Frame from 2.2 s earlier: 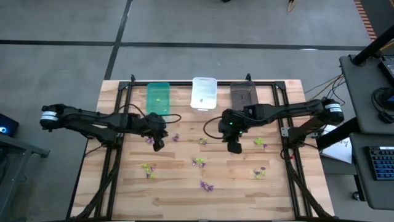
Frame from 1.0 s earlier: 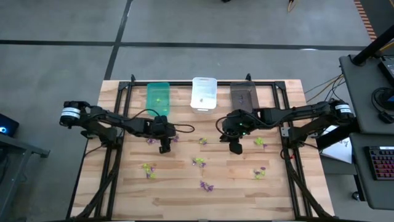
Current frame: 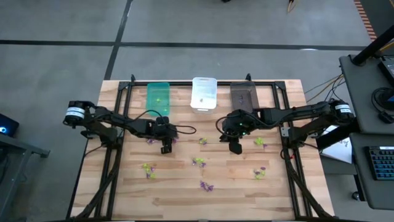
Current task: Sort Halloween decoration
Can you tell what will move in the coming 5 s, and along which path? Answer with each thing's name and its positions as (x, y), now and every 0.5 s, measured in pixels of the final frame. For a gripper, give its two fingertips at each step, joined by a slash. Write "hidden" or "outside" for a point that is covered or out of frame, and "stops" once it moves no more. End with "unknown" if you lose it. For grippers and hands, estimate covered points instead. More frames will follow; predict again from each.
robot's left gripper: (173, 135)/(173, 138) (173, 135)/(173, 138) (173, 133)/(173, 136) (169, 133)/(169, 137) (170, 131)/(170, 137) (171, 132)/(171, 136) (171, 134)/(171, 135) (170, 134)/(170, 134) (181, 121)/(181, 121) (197, 100)/(197, 100) (201, 89)/(201, 89)
robot's right gripper: (220, 141)/(220, 139) (220, 141)/(220, 140) (220, 141)/(220, 140) (220, 142)/(220, 140) (220, 144)/(220, 142) (220, 144)/(220, 142) (220, 144)/(220, 142) (220, 144)/(220, 142) (222, 145)/(222, 144) (229, 146)/(229, 144) (230, 143)/(229, 141)

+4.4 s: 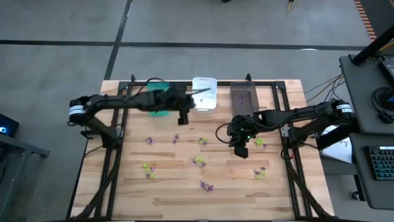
robot's left gripper: (194, 104)/(194, 104) (200, 90)/(200, 90) (200, 88)/(201, 91) (199, 90)/(200, 94) (194, 106)/(194, 111) (194, 122)/(195, 127) (205, 128)/(206, 133) (205, 127)/(206, 132) (205, 127)/(206, 132) (205, 127)/(206, 132) (206, 132)/(206, 137)
robot's right gripper: (229, 146)/(229, 144) (230, 143)/(229, 142) (229, 143)/(229, 141) (229, 143)/(229, 141) (229, 147)/(230, 145) (232, 145)/(233, 143) (236, 144)/(237, 143) (233, 149)/(234, 143) (231, 151)/(232, 146) (231, 149)/(231, 147) (230, 148)/(230, 148)

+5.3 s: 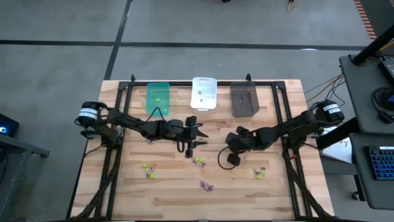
robot's left gripper: (208, 138)/(208, 143) (213, 140)/(212, 146) (215, 141)/(214, 148) (215, 142)/(214, 147) (215, 142)/(215, 145) (216, 140)/(216, 143) (216, 141)/(216, 142) stops
robot's right gripper: (227, 147)/(227, 147) (221, 147)/(221, 147) (218, 146)/(218, 146) (218, 146)/(218, 146) (218, 146)/(218, 146) (218, 146)/(218, 146) (218, 146)/(218, 146) (219, 145)/(219, 145) (218, 147)/(219, 143) (218, 144)/(219, 141) (218, 143)/(219, 141)

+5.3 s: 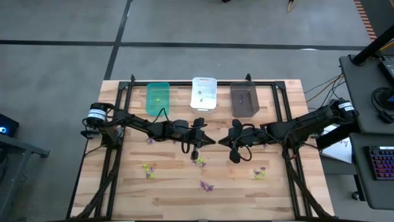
robot's left gripper: (215, 143)/(215, 143) (215, 144)/(215, 144) (215, 145)/(215, 146) (219, 141)/(219, 148) (222, 145)/(221, 149) (222, 146)/(222, 146) (220, 146)/(220, 146) (197, 127)/(197, 127) (157, 93)/(157, 93) (153, 92)/(153, 92) (153, 91)/(155, 93)

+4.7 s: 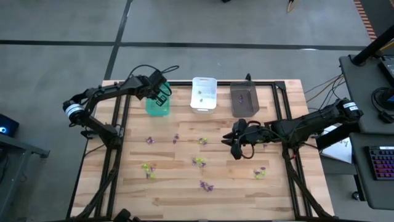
robot's left gripper: (153, 91)/(154, 92) (155, 92)/(158, 94) (172, 107)/(173, 110) (178, 132)/(179, 135) (176, 138)/(177, 143) (173, 138)/(175, 145) (173, 136)/(175, 142) (173, 137)/(175, 142) (174, 139)/(175, 143) (174, 140)/(175, 141) (174, 145)/(174, 145)

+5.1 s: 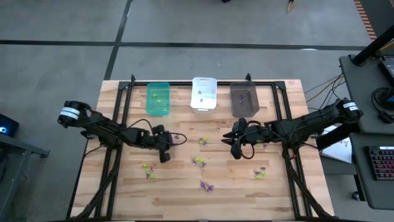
purple Halloween ring: (175, 143) (175, 144) (175, 144) (175, 144) (181, 144) (199, 130) (219, 113) (231, 104) (235, 102) (235, 104) (234, 106)
robot's left gripper: (174, 145)/(174, 145) (175, 143)/(175, 144) (176, 142)/(177, 146) (177, 144)/(177, 145) (181, 144)/(181, 144) (197, 130)/(197, 130) (219, 111)/(219, 111) (233, 98)/(233, 98) (238, 102)/(238, 102) (237, 100)/(238, 103) (232, 97)/(233, 101)
robot's right gripper: (222, 140)/(223, 137) (222, 140)/(223, 137) (222, 140)/(223, 137) (222, 140)/(223, 137) (222, 141)/(223, 138) (225, 149)/(225, 145) (230, 145)/(229, 141) stops

